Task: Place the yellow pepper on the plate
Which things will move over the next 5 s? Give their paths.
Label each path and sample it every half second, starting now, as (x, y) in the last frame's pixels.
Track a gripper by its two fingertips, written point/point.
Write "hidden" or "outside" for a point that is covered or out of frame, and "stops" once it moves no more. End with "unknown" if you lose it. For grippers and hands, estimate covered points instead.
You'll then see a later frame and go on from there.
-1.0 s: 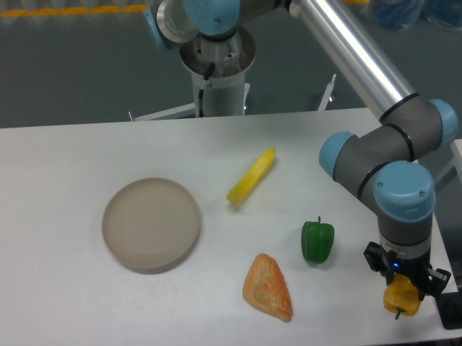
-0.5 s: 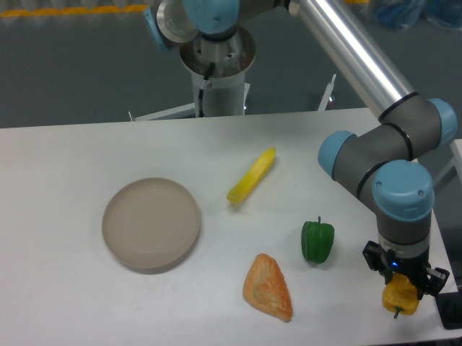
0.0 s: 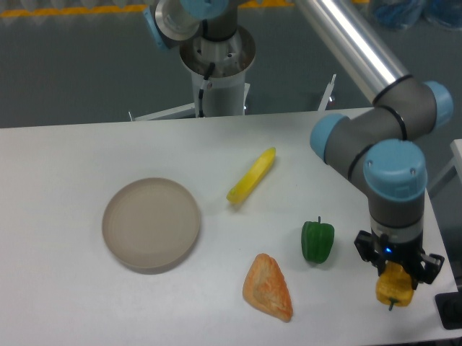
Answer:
yellow pepper: (395, 284) (315, 257) (234, 231) (179, 218) (159, 215) (150, 215) (148, 218) (147, 221) (149, 220) stops
gripper: (410, 285)/(393, 279) (350, 234)/(333, 231) (240, 226)/(224, 225) (187, 216)/(174, 214) (165, 215)/(154, 210) (158, 216)/(147, 210) (157, 221)/(145, 216) (157, 223)/(144, 217) (166, 222)/(132, 208) (195, 220)/(156, 209) (286, 210)/(243, 203)

